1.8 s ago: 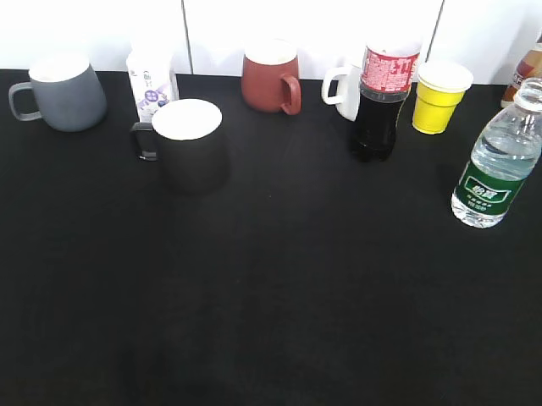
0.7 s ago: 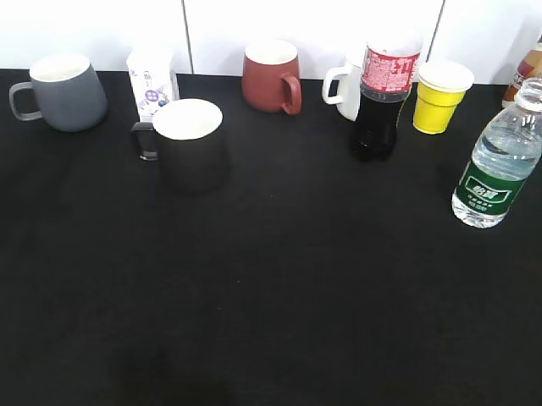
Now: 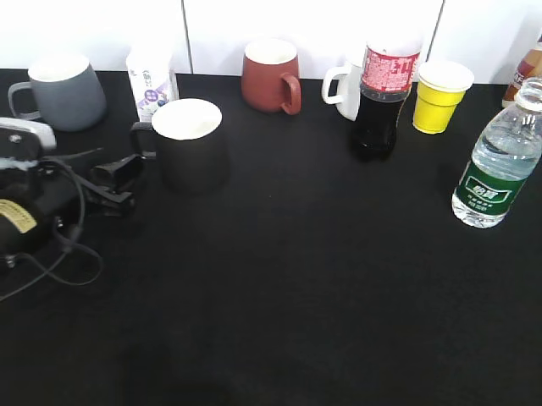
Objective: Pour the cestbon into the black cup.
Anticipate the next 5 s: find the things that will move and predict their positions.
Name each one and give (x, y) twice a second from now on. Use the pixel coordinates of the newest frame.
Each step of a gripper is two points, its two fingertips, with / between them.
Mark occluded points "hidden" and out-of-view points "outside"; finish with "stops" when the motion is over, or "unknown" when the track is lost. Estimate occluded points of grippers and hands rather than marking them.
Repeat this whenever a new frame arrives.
black mug with white interior: (188, 146) (188, 146) (189, 145) (189, 145) (196, 133) (205, 122) (211, 119) (211, 119) (211, 119) (212, 120) (344, 131)
clear water bottle with green label: (500, 157) (500, 157) (500, 157) (500, 157) (500, 157) (500, 157) (500, 157) (500, 157) (500, 156) (503, 150) (531, 77)
robot's left gripper: (106, 158)/(136, 162) (111, 140)/(140, 143) (120, 144)/(148, 147) (125, 131)/(147, 136) (171, 118)/(175, 120) (194, 67)/(197, 70) (193, 81)/(196, 83) (193, 81)/(196, 83) (193, 81)/(196, 83) (192, 80)/(196, 82) (324, 93)/(328, 97)
robot's right gripper: outside outside outside outside outside outside outside (517, 196)/outside (469, 178)/(519, 175) (464, 154)/(499, 154) (503, 61)/outside

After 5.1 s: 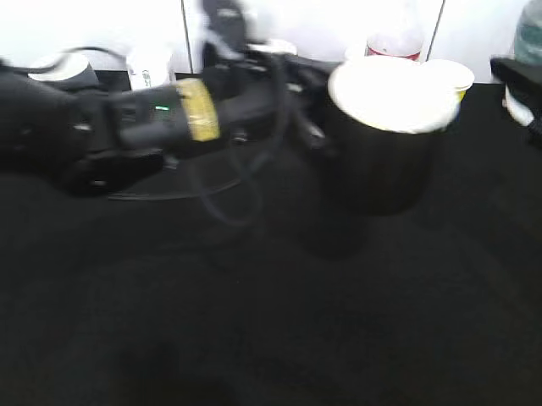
black mug with white interior: (383, 134) (432, 147) (436, 169) (436, 170) (437, 171) (439, 182) (403, 153) (213, 94) (137, 79) (144, 119) (151, 137)
clear water bottle with green label: (539, 55) (530, 12) (523, 17) (521, 27) (519, 30) (516, 36) (526, 30) (525, 35) stops
robot's left gripper: (358, 78)/(362, 82) (399, 89)/(404, 93) (407, 103)/(411, 107) (407, 104)/(412, 108) (407, 107)/(411, 110) (408, 120)/(413, 123) (382, 106)/(386, 109) (193, 47)/(196, 50) (107, 43)/(112, 45) (106, 84)/(110, 85) (122, 114)/(130, 116)
robot's right gripper: (499, 57)/(540, 24) (493, 28)/outside (496, 29)/outside (499, 29)/outside (501, 26)/outside (504, 24)/outside (486, 13)/outside (489, 12)/(525, 4) (488, 16)/(524, 7) stops

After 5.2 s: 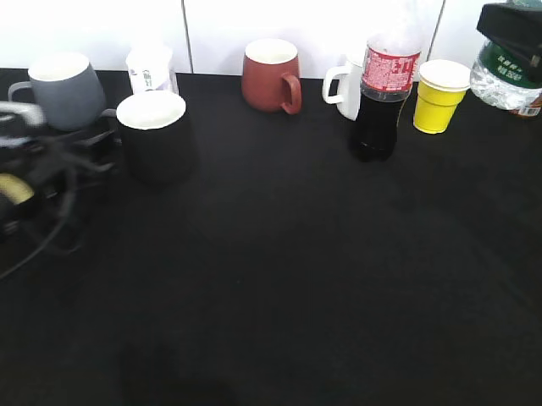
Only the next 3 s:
clear water bottle with green label: (525, 38) (495, 113) (481, 128) (477, 135) stops
robot's left gripper: (91, 138)/(111, 139) (71, 103)/(94, 111) (79, 103)/(101, 113) (58, 142)/(81, 147) outside outside outside
robot's right gripper: (488, 16)/(524, 8) (448, 129)/(481, 121) (433, 146)/(471, 140) (511, 178)/outside outside outside outside

